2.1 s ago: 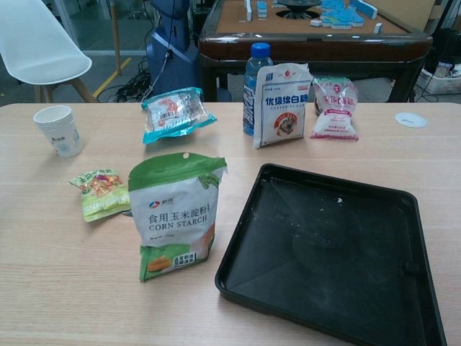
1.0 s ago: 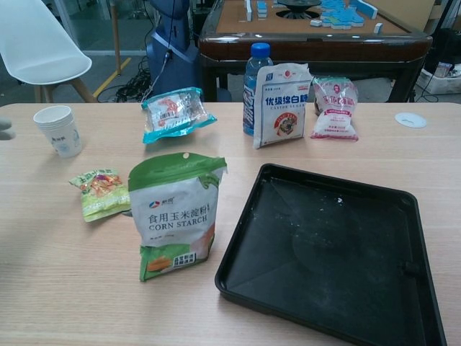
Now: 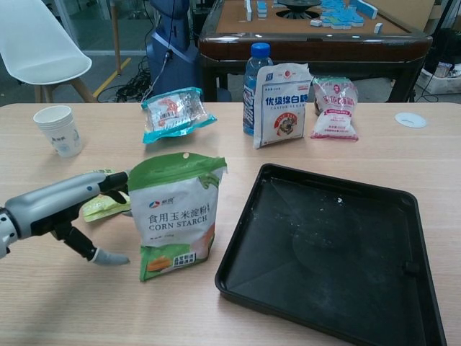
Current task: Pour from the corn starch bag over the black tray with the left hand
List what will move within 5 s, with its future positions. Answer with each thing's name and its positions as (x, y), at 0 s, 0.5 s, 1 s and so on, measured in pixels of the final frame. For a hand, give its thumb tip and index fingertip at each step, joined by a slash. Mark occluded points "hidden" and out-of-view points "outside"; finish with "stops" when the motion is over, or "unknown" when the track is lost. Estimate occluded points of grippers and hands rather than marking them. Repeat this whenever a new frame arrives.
green and white corn starch bag: (176, 214) (176, 214) (176, 214) (170, 209) (156, 192) (172, 179) (209, 198) (223, 216) (213, 227) (201, 231) (200, 240)
left robot hand: (130, 260)/(160, 172) (156, 262)/(183, 182) (174, 267)/(196, 193) (180, 253)/(186, 206) (171, 229)/(173, 195) (175, 212)/(182, 181) (198, 214)/(204, 186) (201, 210)/(205, 180) (196, 207)/(191, 171) (187, 213)/(179, 178) (187, 222)/(179, 188)

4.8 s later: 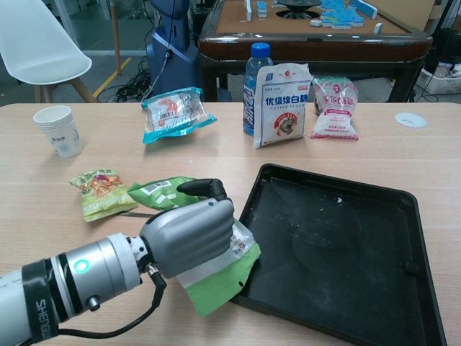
green and white corn starch bag: (198, 240) (202, 241) (187, 228) (194, 228) (187, 237) (196, 225) (181, 200) (168, 182) (157, 176) (159, 187) (162, 197)
left robot hand: (185, 222)/(177, 188) (190, 221)/(182, 187) (173, 210)/(165, 177) (176, 208)/(167, 172) (171, 222)/(164, 189) (171, 209)/(160, 173) (167, 213)/(170, 180) (167, 205)/(170, 174) (166, 205)/(167, 175) (169, 217)/(171, 186) (168, 230)/(173, 196)

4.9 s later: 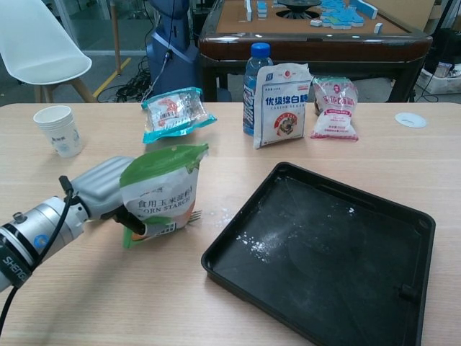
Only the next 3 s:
green and white corn starch bag: (161, 195) (169, 208) (177, 219) (194, 220) (189, 221) (186, 220) (185, 220)
left robot hand: (167, 228)/(171, 196) (173, 240)/(181, 197) (180, 249)/(192, 195) (196, 247)/(213, 175) (182, 255)/(202, 177) (164, 258)/(186, 175) (130, 249)/(160, 169)

